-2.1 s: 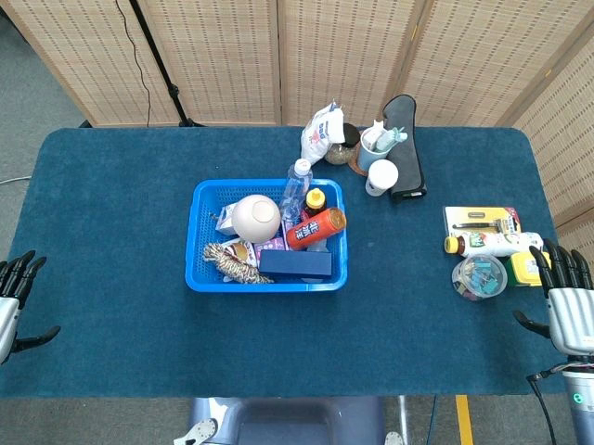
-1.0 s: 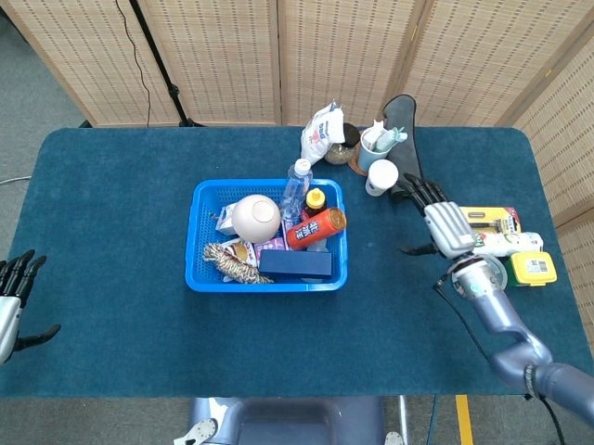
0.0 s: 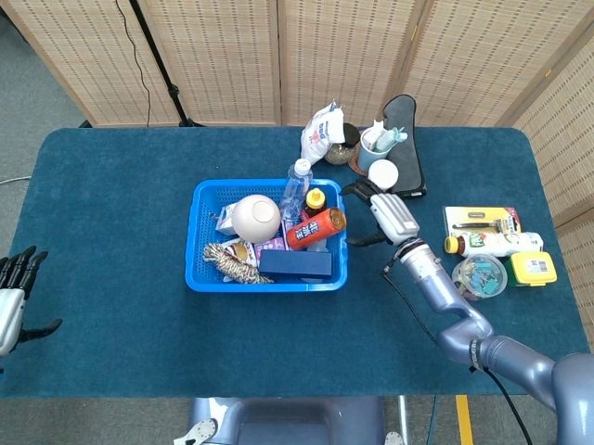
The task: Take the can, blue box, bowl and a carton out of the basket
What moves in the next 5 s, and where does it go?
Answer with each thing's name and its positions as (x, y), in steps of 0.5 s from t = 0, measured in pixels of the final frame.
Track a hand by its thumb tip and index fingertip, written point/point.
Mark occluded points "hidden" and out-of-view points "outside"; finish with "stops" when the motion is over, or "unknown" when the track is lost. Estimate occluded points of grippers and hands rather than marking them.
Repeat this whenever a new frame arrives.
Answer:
orange drink can: (316, 228) (316, 228) (317, 227) (345, 211) (409, 191) (392, 222) (374, 225) (367, 218) stops
left robot hand: (61, 321)/(47, 252) (57, 321)/(43, 251) (56, 321)/(40, 251) (56, 321)/(41, 252) (59, 324)/(45, 254) (59, 324)/(44, 254) (61, 324)/(47, 254) (79, 318)/(71, 248) (125, 301)/(132, 231) (184, 290)/(204, 224) (239, 282)/(269, 223)
right robot hand: (347, 241)/(341, 193) (338, 242)/(333, 204) (335, 234)/(335, 205) (359, 219)/(358, 189) (406, 194)/(412, 166) (399, 219)/(401, 168) (416, 241)/(419, 173) (463, 275)/(470, 208) (498, 306)/(510, 241) (510, 310)/(525, 243) (513, 310)/(530, 242)

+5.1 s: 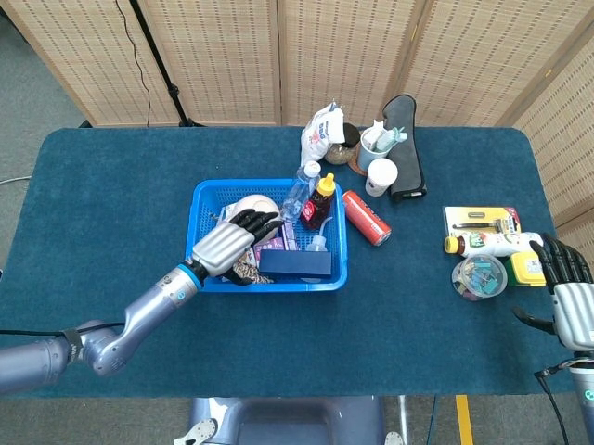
dark blue box: (295, 264) (295, 264) (295, 264) (295, 264) (297, 259) (282, 236) (219, 209) (163, 212) (165, 223) stops
left robot hand: (251, 281)/(282, 222) (264, 281)/(298, 224) (277, 280)/(309, 229) (278, 279)/(308, 231) (283, 273)/(303, 242) (267, 253)/(285, 219) (203, 229)/(216, 193) (151, 231)/(159, 192) (164, 243)/(176, 190) (188, 246)/(205, 184) (201, 241)/(218, 179)
right robot hand: (514, 310)/(531, 242) (514, 309)/(532, 242) (514, 308)/(533, 241) (512, 308)/(532, 241) (511, 309)/(531, 241) (510, 309)/(529, 242) (505, 310)/(524, 243) (501, 311)/(517, 243) (504, 311)/(521, 243) (507, 310)/(527, 242) (509, 310)/(530, 242)

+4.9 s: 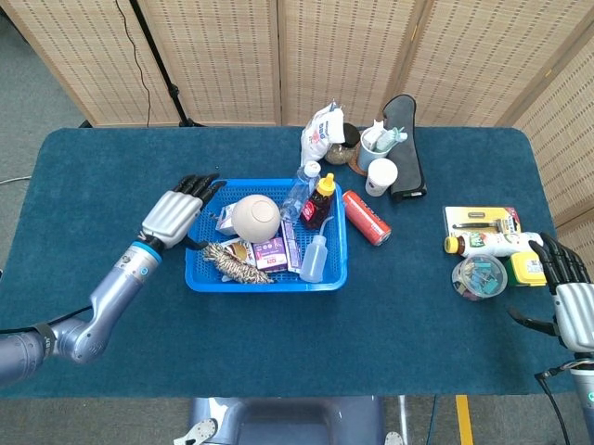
dark blue box: (165, 223) (165, 223) (167, 217) (169, 211) stops
cream bowl: (256, 219) (256, 219) (256, 219) (256, 219) (256, 219) (256, 219) (256, 220) (247, 212) (193, 201) (148, 225) (147, 243)
left robot hand: (207, 244)/(226, 183) (176, 229)/(190, 165) (182, 214)/(189, 154) (204, 224)/(218, 164) (237, 245)/(263, 191) (251, 248)/(282, 199) (249, 247)/(276, 202) (243, 236)/(263, 193) (192, 227)/(204, 179) (147, 250)/(158, 203) (147, 267)/(160, 211)

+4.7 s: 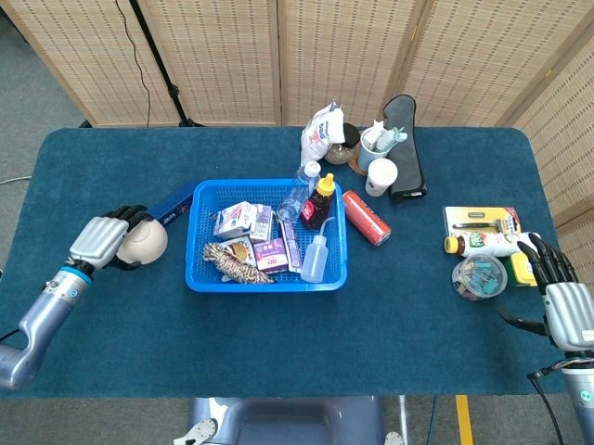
cream bowl: (142, 240) (149, 244) (149, 245) stops
white and blue milk carton: (236, 220) (236, 220) (236, 220) (236, 220) (236, 220) (235, 219) (231, 210) (204, 195) (148, 192) (109, 202) (93, 207)
left robot hand: (140, 264)/(152, 218) (150, 269)/(164, 207) (209, 251)/(233, 190) (236, 246)/(258, 188) (241, 237)/(258, 195) (245, 228)/(256, 201) (240, 220)/(249, 194) (212, 206)/(218, 179) (155, 200)/(158, 174) (125, 210)/(126, 178) (125, 218)/(120, 164)
right robot hand: (499, 311)/(518, 244) (500, 311)/(520, 243) (507, 311)/(528, 241) (510, 310)/(532, 240) (510, 310)/(531, 240) (509, 309)/(531, 240) (508, 309)/(530, 240) (507, 310)/(528, 241) (501, 312)/(521, 244) (496, 313)/(515, 245) (496, 313)/(514, 246)

